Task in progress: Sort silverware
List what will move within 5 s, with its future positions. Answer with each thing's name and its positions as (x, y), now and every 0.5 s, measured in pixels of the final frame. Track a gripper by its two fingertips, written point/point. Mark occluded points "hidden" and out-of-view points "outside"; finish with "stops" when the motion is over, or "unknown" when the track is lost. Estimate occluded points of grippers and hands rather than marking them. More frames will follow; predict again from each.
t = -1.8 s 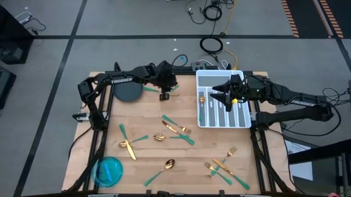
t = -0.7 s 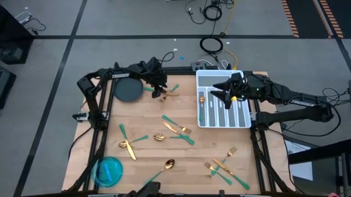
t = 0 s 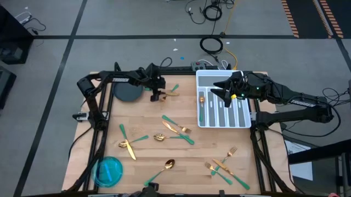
gold fork with green handle: (169, 93) (169, 93) (173, 97) stops
robot's right gripper: (211, 89)/(213, 84) (210, 87)/(213, 82) (211, 82)/(213, 77) (211, 84)/(213, 79) (209, 91)/(214, 85) (182, 86)/(185, 79) (178, 91)/(178, 84) (178, 90)/(178, 83) (175, 90)/(175, 84) (177, 90)/(177, 88) (177, 90)/(177, 88)

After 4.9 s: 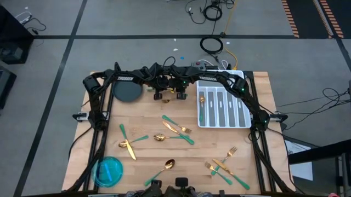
gold knife with green handle: (164, 89) (165, 88) (167, 86) (173, 81) (182, 77) (193, 75) (203, 73) (211, 75) (215, 87) (214, 99) (211, 107)
robot's left gripper: (167, 90)/(167, 90) (168, 89)/(168, 89) (169, 86)/(169, 86) (175, 81)/(175, 81) (183, 77)/(183, 77) (187, 71)/(187, 74) (183, 71)/(183, 74) (183, 72)/(183, 75) (182, 77)/(182, 79) (186, 80)/(186, 82) (188, 76)/(188, 79)
robot's right gripper: (177, 90)/(178, 88) (177, 87)/(177, 87) (178, 85)/(178, 85) (184, 80)/(184, 80) (192, 74)/(192, 74) (197, 73)/(197, 73) (206, 72)/(206, 72) (219, 71)/(219, 71) (226, 85)/(226, 85) (218, 95)/(218, 95) (213, 106)/(213, 106)

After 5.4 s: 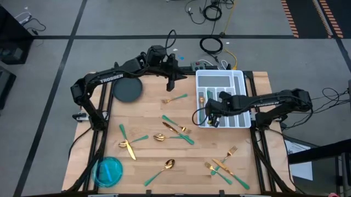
robot's left gripper: (187, 75)/(187, 78) (187, 76)/(187, 79) (180, 76)/(180, 79) (166, 90)/(167, 92) (158, 97)/(161, 97) (160, 100)/(164, 100) (161, 101)/(165, 101) (157, 103)/(160, 105) (140, 133)/(138, 138) (140, 130)/(140, 135) (145, 136)/(149, 137)
robot's right gripper: (213, 110)/(213, 110) (214, 115)/(216, 111) (211, 104)/(214, 99) (229, 97)/(233, 93) (231, 100)/(234, 96) (233, 100)/(235, 96) (234, 100)/(237, 96) (234, 102)/(237, 97) (233, 102)/(236, 98) (232, 102)/(235, 98) (220, 102)/(223, 97)

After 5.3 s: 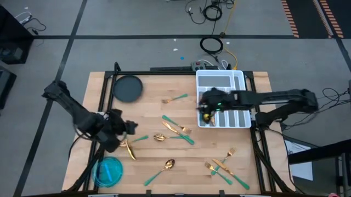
gold knife with green handle: (128, 142) (128, 142) (128, 142) (128, 142) (138, 142) (143, 141) (143, 141) (143, 141) (145, 140) (149, 138) (156, 119)
gold spoon with green handle: (133, 141) (133, 141) (133, 141) (133, 141) (144, 142) (148, 143) stops
robot's left gripper: (134, 123)/(138, 123) (120, 111)/(124, 115) (116, 131)/(121, 133) (120, 137)/(125, 137) (131, 138)/(136, 138) (138, 137)/(143, 136) (139, 136)/(144, 135) (140, 139)/(143, 139) (142, 138)/(143, 138) (148, 135)/(148, 135) (158, 117)/(159, 117)
robot's right gripper: (196, 108)/(198, 104) (164, 124)/(166, 119) (187, 121)/(188, 115) (207, 103)/(210, 98) (210, 104)/(212, 98) (210, 104)/(212, 98) (212, 104)/(214, 98) (212, 104)/(214, 98) (217, 100)/(219, 94) (219, 99)/(221, 93) (238, 91)/(241, 86)

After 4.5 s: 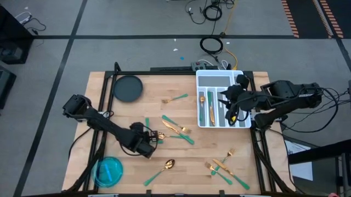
gold knife with green handle: (149, 138) (156, 119) (178, 104) (197, 97) (210, 100) (212, 101) (212, 103) (212, 106) (213, 108) stops
robot's left gripper: (148, 135)/(148, 135) (158, 117)/(159, 117) (180, 93)/(181, 93) (198, 93)/(199, 93) (212, 97)/(213, 97) (212, 98)/(212, 98) (211, 102)/(212, 101) (211, 105)/(212, 105) (211, 106)/(213, 106) (212, 108)/(215, 108) (212, 88)/(215, 90)
robot's right gripper: (219, 99)/(221, 93) (238, 91)/(241, 86) (246, 85)/(250, 80) (240, 89)/(244, 84) (234, 92)/(238, 88) (235, 92)/(238, 88) stops

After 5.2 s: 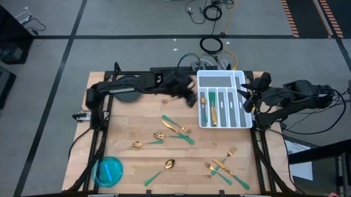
gold knife with green handle: (231, 174) (231, 174) (231, 174) (231, 174) (231, 174) (231, 174) (233, 171) (230, 170) (224, 163) (222, 140) (222, 122)
gold fork with green handle: (224, 161) (224, 161) (224, 161) (224, 161) (224, 161) (224, 161) (224, 161) (227, 158) hidden hidden (229, 155)
robot's left gripper: (193, 93)/(196, 96) (162, 138)/(163, 143) (149, 140)/(150, 145) (145, 133)/(147, 138) (145, 132)/(147, 137) (145, 132)/(147, 137) (145, 132)/(147, 137) (144, 130)/(146, 135) (144, 129)/(147, 134) (145, 127)/(147, 132) (145, 123)/(147, 128)
robot's right gripper: (237, 90)/(240, 86) (233, 104)/(235, 99) (223, 148)/(225, 144) (228, 170)/(230, 166) (229, 175)/(232, 166) (227, 174)/(231, 166) (231, 169)/(232, 168) (231, 169)/(231, 169) (220, 163)/(220, 163) (218, 137)/(218, 137) (217, 100)/(217, 100)

